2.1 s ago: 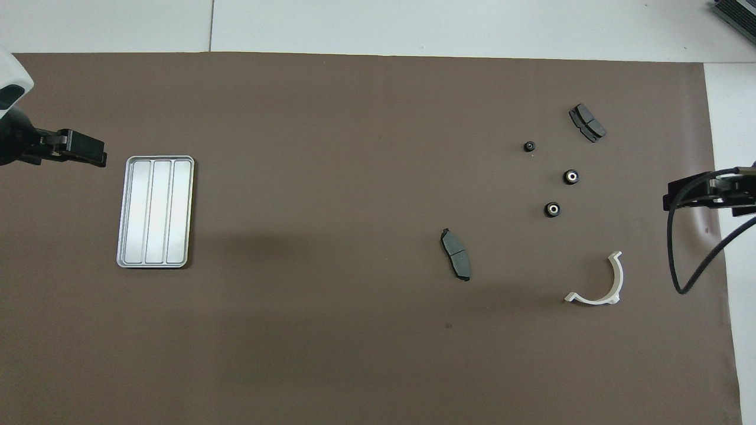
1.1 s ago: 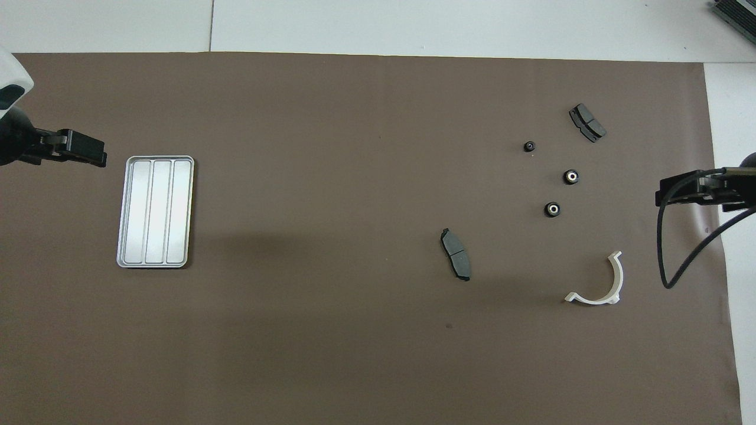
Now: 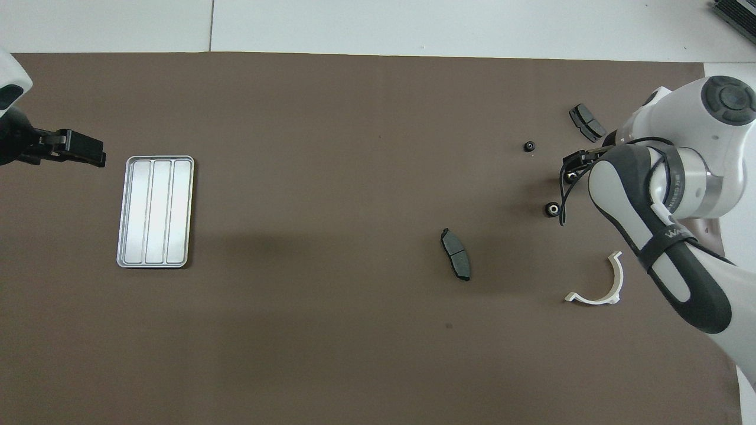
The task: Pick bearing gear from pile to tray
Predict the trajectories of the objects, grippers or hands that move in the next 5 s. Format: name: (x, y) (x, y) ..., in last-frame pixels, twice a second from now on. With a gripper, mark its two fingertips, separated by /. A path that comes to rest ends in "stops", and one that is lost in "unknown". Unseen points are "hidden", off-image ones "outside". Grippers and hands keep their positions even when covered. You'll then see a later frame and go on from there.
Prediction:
black bearing gear with silver centre: (571, 177) (571, 177) (571, 177) hidden hidden hidden hidden (382, 177) hidden hidden hidden
robot's right gripper: (613, 162)/(571, 168) (598, 171)/(559, 177) (587, 176)/(562, 179) (587, 177)/(562, 180) (579, 177)/(565, 179) (584, 166)/(569, 167) (518, 164)/(501, 161) (410, 190)/(394, 184) (357, 225)/(342, 220) (357, 236)/(336, 229) (397, 216)/(356, 202)

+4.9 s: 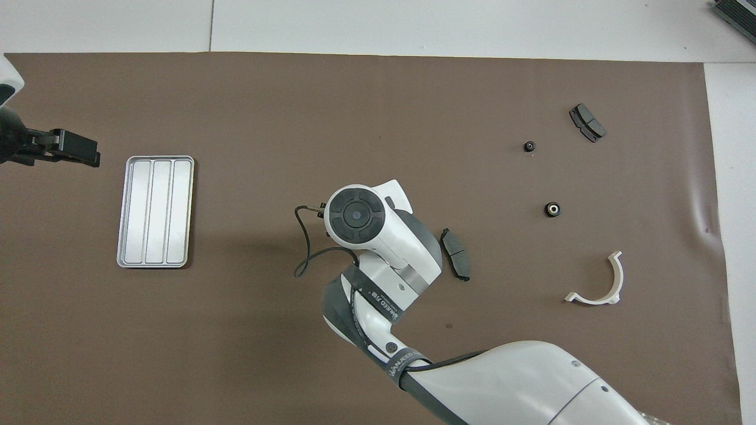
black bearing gear with silver centre: (552, 209) hidden hidden (552, 209) (552, 209) (552, 209) (552, 209) (552, 209) (552, 207) (563, 185) hidden
robot's left gripper: (91, 158)/(28, 157) (91, 164)/(28, 163) (178, 163)/(118, 175) (280, 188)/(227, 198) (329, 208)/(281, 213) (364, 213)/(322, 218) (368, 221)/(327, 225) (364, 226)/(330, 230) (363, 229)/(338, 231) (359, 231)/(339, 233) (356, 231)/(341, 232)
robot's right gripper: (383, 225)/(343, 212) (504, 175)/(456, 170) (576, 174)/(534, 184) (583, 196)/(546, 211) (572, 204)/(540, 218) (564, 208)/(544, 216) (566, 210)/(545, 218) (563, 211)/(550, 216) (568, 202)/(554, 206) (563, 184)/(547, 185) (504, 191)/(488, 189)

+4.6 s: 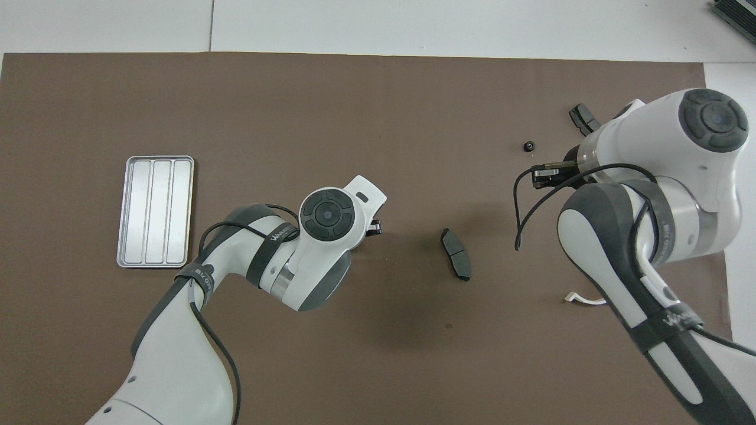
black bearing gear with silver centre: hidden hidden (325, 192) (207, 178) (158, 192) (162, 192) (162, 192) hidden (162, 192) stops
robot's left gripper: (358, 231)/(340, 232) (356, 231)/(341, 232) (323, 195)/(308, 198) (191, 170)/(175, 173) (160, 194)/(144, 194) (173, 190)/(140, 191) (242, 176)/(200, 179) (330, 182)/(288, 189) (361, 202)/(320, 205) (368, 214)/(330, 215) (365, 218)/(336, 218)
robot's right gripper: (557, 183)/(540, 183) (502, 191)/(485, 190) (477, 197)/(461, 194) (404, 216)/(389, 212) (354, 227)/(340, 223) (372, 221)/(340, 212) (472, 167)/(430, 157) (557, 140)/(514, 140) (554, 151)/(515, 152) (555, 144)/(516, 145) (544, 146)/(522, 147)

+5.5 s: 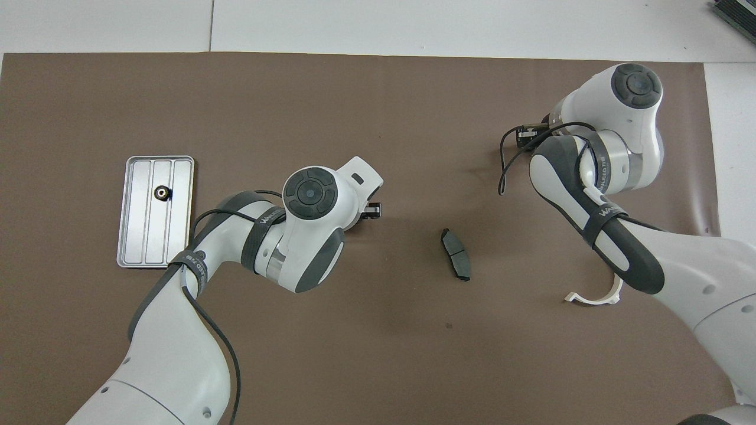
black bearing gear with silver centre: hidden hidden hidden hidden hidden (229, 169) (166, 185) (132, 214) (137, 216) (139, 215) hidden
small black gear: (529, 146) (529, 146) (529, 146) (529, 145) hidden hidden hidden hidden hidden (346, 215) (346, 215)
robot's left gripper: (364, 212)/(338, 213) (362, 212)/(341, 212) (357, 212)/(341, 213) (357, 212)/(342, 212) (342, 200)/(327, 202) (226, 156)/(210, 160) (141, 192)/(125, 192) (138, 208)/(123, 206) (144, 209)/(124, 207) (165, 197)/(123, 195) (263, 186)/(225, 187)
robot's right gripper: (541, 145)/(525, 145) (540, 146)/(524, 146) (537, 146)/(527, 147) (539, 146)/(529, 147) (556, 136)/(545, 136) (502, 149)/(490, 147) (389, 183)/(378, 180) (353, 209)/(343, 206) (356, 216)/(342, 213) (417, 178)/(376, 166) (542, 131)/(493, 120)

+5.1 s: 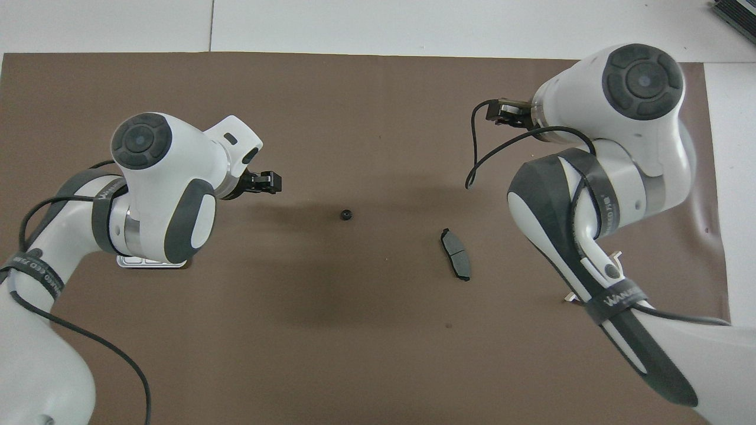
small black gear: (346, 215) (346, 215) (346, 215) hidden hidden hidden hidden (281, 176) (235, 199) (169, 233) (175, 230)
robot's left gripper: (287, 189)/(251, 190) (344, 198)/(313, 199) (359, 207)/(329, 207) (362, 216)/(334, 215) (362, 219)/(339, 219) (354, 218)/(345, 218) (348, 213)/(338, 214) (260, 172)/(250, 173) (172, 207)/(162, 206) (170, 233)/(158, 231) (167, 211)/(127, 205)
robot's right gripper: (567, 128)/(517, 117) (646, 140)/(588, 128) (734, 166)/(668, 156) outside/(695, 191) (755, 208)/(687, 204) (747, 211)/(681, 206) (740, 200)/(672, 195) stops

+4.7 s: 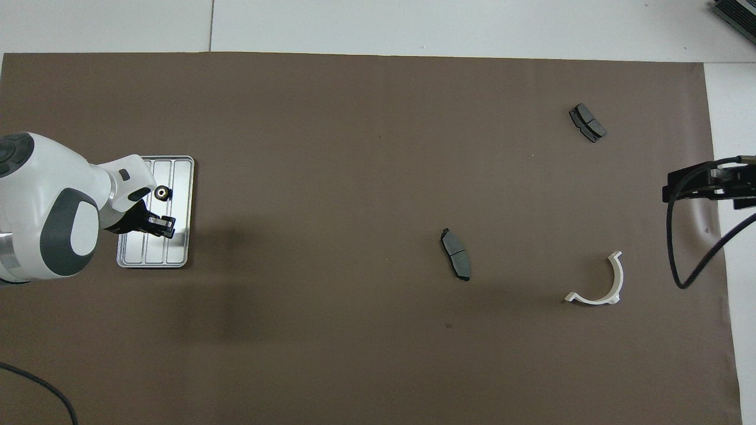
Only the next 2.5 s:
robot's left gripper: (175, 231)/(150, 227) (149, 198)/(103, 193) (83, 191)/(22, 187) (75, 169)/(9, 164) (81, 158)/(15, 153) (82, 160)/(16, 154)

